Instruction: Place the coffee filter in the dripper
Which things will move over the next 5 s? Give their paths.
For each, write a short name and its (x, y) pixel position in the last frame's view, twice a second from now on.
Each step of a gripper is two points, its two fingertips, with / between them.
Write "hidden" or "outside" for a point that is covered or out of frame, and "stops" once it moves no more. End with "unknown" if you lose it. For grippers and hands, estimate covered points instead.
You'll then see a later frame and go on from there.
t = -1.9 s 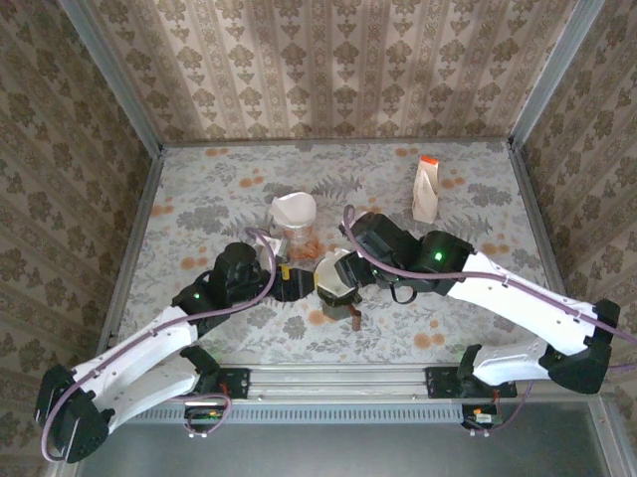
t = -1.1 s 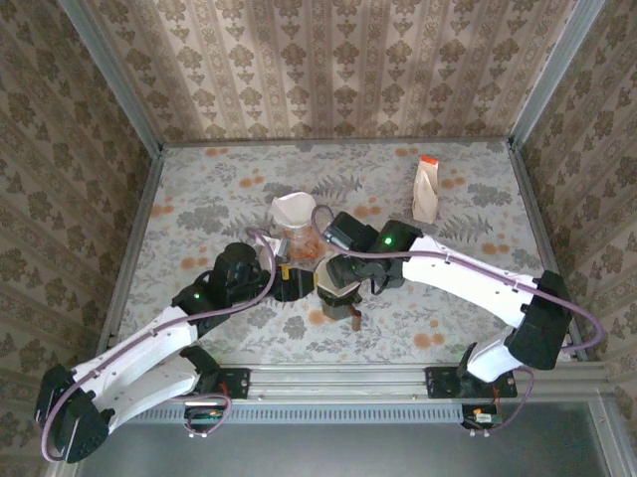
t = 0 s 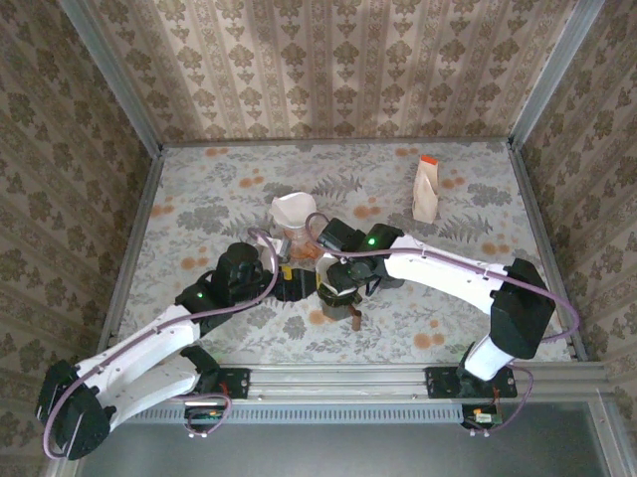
robot's right gripper: (340, 282)/(362, 272) (340, 282)/(361, 272) (339, 283)/(360, 273) (338, 282)/(360, 273) (338, 282)/(360, 272) (339, 281)/(361, 271) (343, 269)/(367, 260) (353, 269)/(367, 262) (335, 285)/(339, 282) (332, 291)/(335, 288) (339, 268)/(361, 255)

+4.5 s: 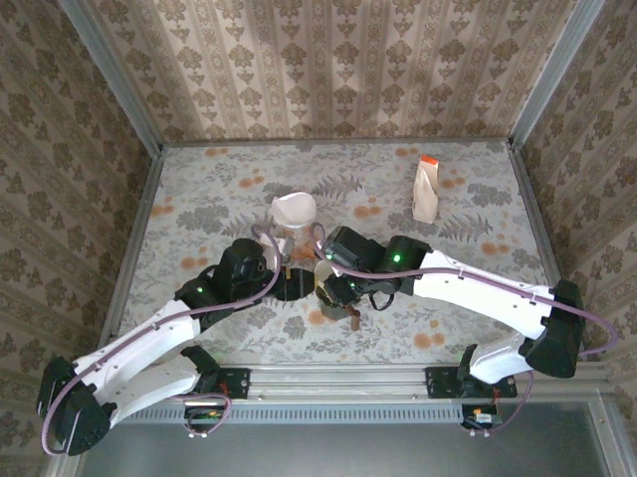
white paper coffee filter: (335, 273) (336, 273) (336, 272) (336, 272) (336, 272) (336, 272) (336, 272) (336, 272) (337, 271) (340, 261) (343, 247)
dark green dripper: (336, 285) (336, 285) (336, 285) (336, 285) (336, 285) (336, 285) (336, 285) (336, 285) (337, 284) (340, 274) (343, 260)
glass server with wooden handle: (338, 305) (338, 305) (338, 305) (338, 305) (338, 305) (338, 305) (338, 305) (338, 305) (338, 304) (340, 294) (343, 282)
robot's left gripper: (303, 276)/(317, 279) (301, 276)/(318, 279) (294, 270)/(315, 275) (257, 267)/(283, 266) (267, 302)/(290, 300) (274, 310)/(297, 308) (275, 309)/(298, 307) (275, 312)/(299, 310) stops
robot's right gripper: (331, 291)/(335, 288) (339, 268)/(362, 255) (355, 260)/(381, 249) (383, 259)/(412, 253) (377, 309)/(401, 302) (361, 324)/(379, 314) (348, 325)/(362, 313) (350, 324)/(361, 313) (350, 322)/(357, 315) (353, 317)/(358, 313) (359, 308)/(364, 305)

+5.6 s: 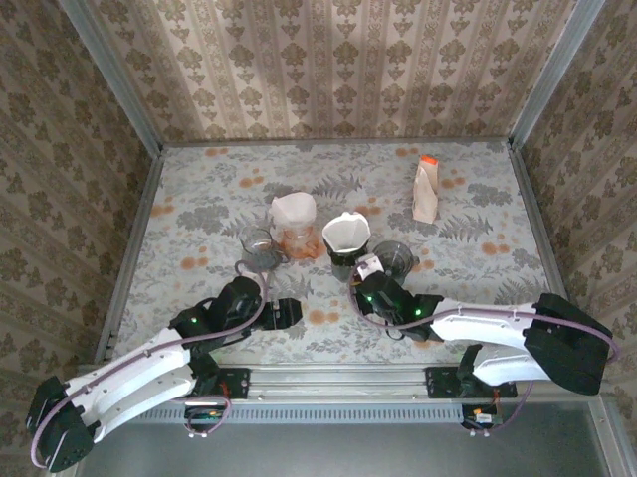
white paper coffee filter: (346, 232) (345, 216) stops
dark green dripper: (346, 244) (345, 228) stops
glass server with wooden handle: (346, 267) (345, 252) stops
grey glass pitcher: (262, 251) (262, 251) (262, 251) (262, 251) (262, 251) (262, 251) (262, 251) (262, 252) (277, 280) (291, 304) (297, 312)
robot's left gripper: (276, 310)/(300, 308) (276, 309)/(299, 308) (275, 310)/(298, 308) (273, 309)/(297, 308) (246, 285)/(262, 278) (213, 252)/(226, 237) (237, 212)/(244, 203) (258, 222)/(265, 216) (267, 244)/(274, 238) (306, 274)/(313, 271) (325, 281)/(333, 279)
robot's right gripper: (355, 284)/(360, 282) (350, 267)/(355, 265) (344, 268)/(358, 263) (351, 277)/(369, 271) (345, 295)/(361, 286) (332, 301)/(348, 291) (335, 298)/(350, 287) (345, 294)/(361, 283) (348, 293)/(365, 282) (351, 294)/(368, 285) (372, 288)/(391, 282)

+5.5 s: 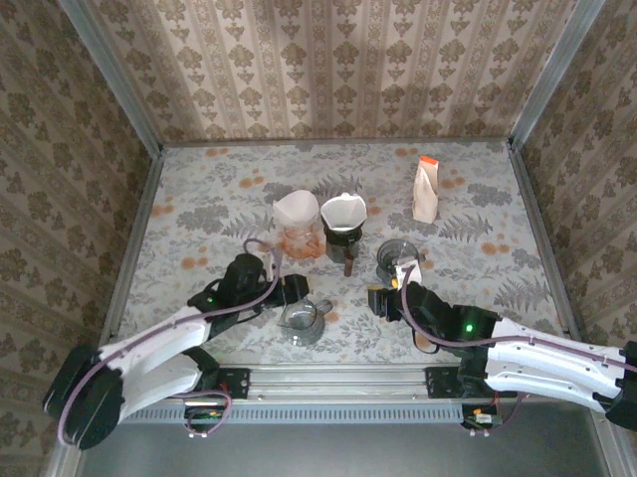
grey glass pitcher: (303, 321) (303, 321) (303, 321) (305, 322) (311, 324) (316, 325) stops
grey transparent dripper: (397, 260) (397, 260) (396, 261) (395, 262) (392, 263) (386, 264) (383, 264) (380, 263) (382, 262) (387, 263) (377, 270)
robot's left gripper: (295, 288)/(309, 285) (262, 304)/(281, 299) (258, 312)/(278, 305) (271, 310)/(289, 303) (292, 309)/(307, 303) (302, 306)/(317, 301) (285, 300)/(300, 294) (278, 302)/(294, 294) (279, 302)/(294, 294) (270, 311)/(287, 303) (254, 297)/(277, 288)
robot's right gripper: (372, 288)/(392, 282) (390, 270)/(415, 269) (407, 258)/(435, 264) (403, 241)/(424, 250) (397, 248)/(416, 256) (387, 265)/(406, 273) (398, 279)/(412, 281) (381, 284)/(395, 283) (384, 283)/(393, 282) (393, 283)/(397, 282) (390, 295)/(394, 293)

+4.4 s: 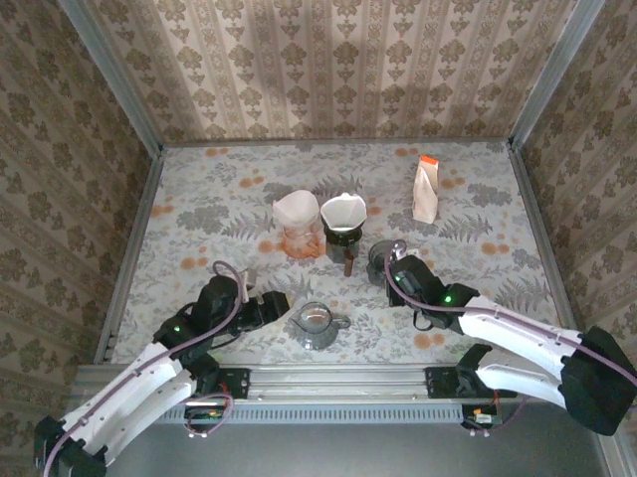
grey transparent dripper: (386, 262) (386, 265) (339, 291) (309, 307) stops
robot's left gripper: (272, 311)/(289, 303) (259, 304)/(280, 295) (238, 289)/(266, 281) (234, 289)/(262, 281) (234, 289)/(262, 280) (239, 290)/(266, 282) (247, 294)/(273, 286) (251, 293)/(276, 285) (254, 293)/(279, 284) (257, 292)/(282, 281) (260, 291)/(283, 280)
robot's right gripper: (391, 281)/(395, 281) (394, 289)/(398, 288) (345, 317)/(348, 313) (329, 325)/(332, 321) (323, 331)/(336, 315) (334, 304)/(356, 285) (401, 227)/(418, 228) (413, 194)/(421, 195) (423, 184)/(431, 183) stops

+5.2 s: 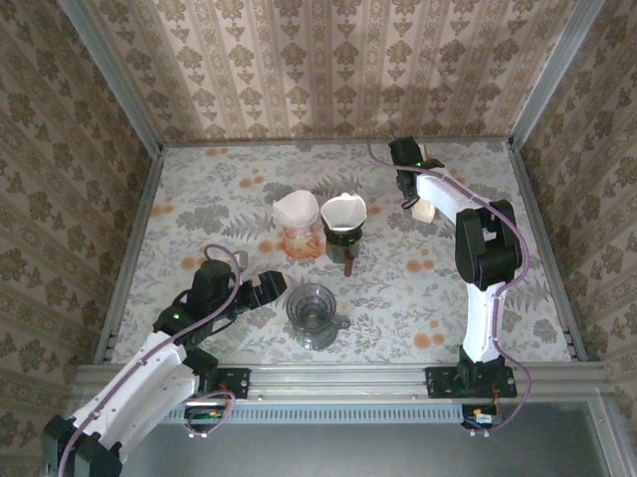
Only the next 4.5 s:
white paper coffee filter: hidden hidden hidden (352, 266) (338, 305) (325, 307) (319, 308) (318, 307) (310, 308) (310, 307)
robot's left gripper: (260, 291)/(284, 281) (263, 288)/(286, 279) (258, 279)/(282, 273) (252, 282)/(277, 277) (252, 282)/(276, 278) (254, 284)/(278, 281) (255, 284)/(277, 281) (256, 285)/(278, 282) (262, 288)/(281, 287) (270, 303)/(288, 306)
robot's right gripper: (427, 183)/(427, 182) (426, 173)/(426, 173) (399, 205)/(400, 205) (362, 257)/(362, 256) (340, 287)/(341, 287) (327, 288)/(328, 288) (322, 279)/(322, 279) (317, 285)/(317, 285) (315, 298)/(315, 298) (312, 293)/(312, 293)

